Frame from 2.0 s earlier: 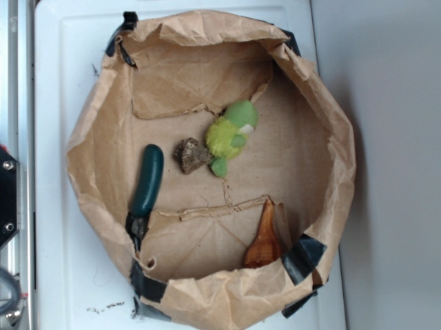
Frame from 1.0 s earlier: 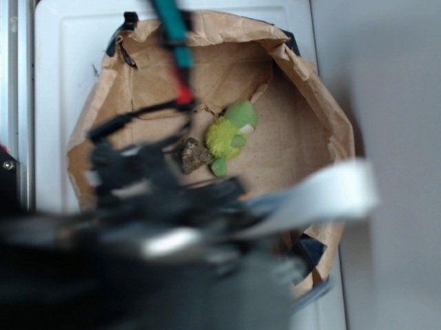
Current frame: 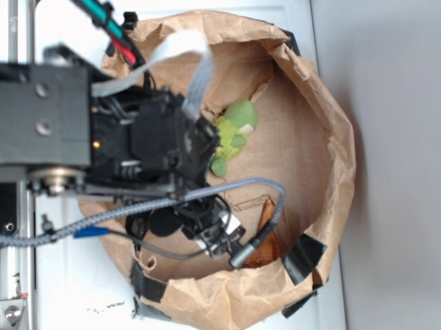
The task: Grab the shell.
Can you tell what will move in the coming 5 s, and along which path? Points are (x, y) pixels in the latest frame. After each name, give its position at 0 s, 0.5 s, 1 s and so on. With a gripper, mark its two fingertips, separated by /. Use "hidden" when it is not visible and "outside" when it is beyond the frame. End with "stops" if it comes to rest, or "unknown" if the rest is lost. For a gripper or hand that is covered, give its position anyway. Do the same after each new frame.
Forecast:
orange-brown conch shell: (263, 246) hidden hidden hidden hidden hidden hidden (214, 269) (214, 269) (213, 270) (205, 277)
black robot gripper: (145, 175)/(210, 232) (174, 203)/(248, 245) (203, 230)/(286, 258) (199, 241)/(284, 266) (193, 242)/(276, 274) (202, 246)/(270, 276) (210, 251)/(265, 278) (225, 177)/(288, 189) (210, 184)/(268, 203) (171, 221)/(234, 254) (148, 244)/(217, 272)

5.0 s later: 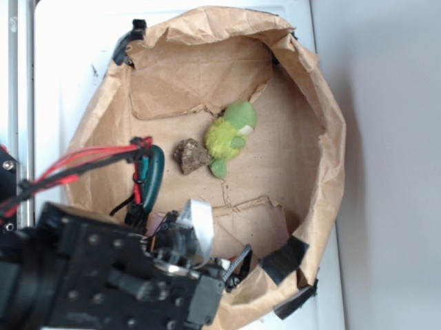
orange-brown conch shell: (205, 277) (205, 277) (205, 277) hidden hidden (199, 278) (196, 280) stops
black robot gripper: (148, 244)/(217, 272) (134, 247)/(207, 278) (134, 244)/(207, 275) (152, 238)/(227, 266) (203, 223)/(283, 247) (199, 227)/(277, 251) (189, 237)/(265, 261) (189, 240)/(265, 264) (187, 238)/(262, 263) (183, 234)/(259, 260) (179, 230)/(255, 258)

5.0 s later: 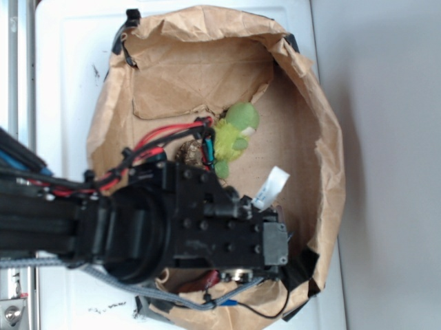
black robot gripper: (179, 230)/(255, 258) (185, 209)/(265, 240) (192, 188)/(275, 222) (187, 180)/(273, 215) (176, 181)/(262, 215) (172, 185)/(252, 219) (196, 201)/(241, 232) (222, 181)/(260, 216) (218, 186)/(252, 222) (183, 215)/(206, 257) (172, 246)/(192, 293)

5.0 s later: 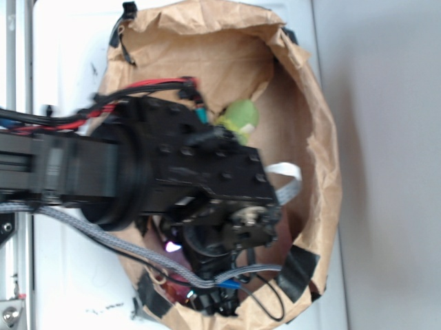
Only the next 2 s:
orange-brown conch shell: (189, 280) (193, 280) (196, 279) (212, 271) (228, 263)
black robot gripper: (172, 246)/(192, 293) (181, 255)/(201, 295) (182, 261)/(203, 293) (202, 253)/(222, 282) (223, 245)/(242, 272)

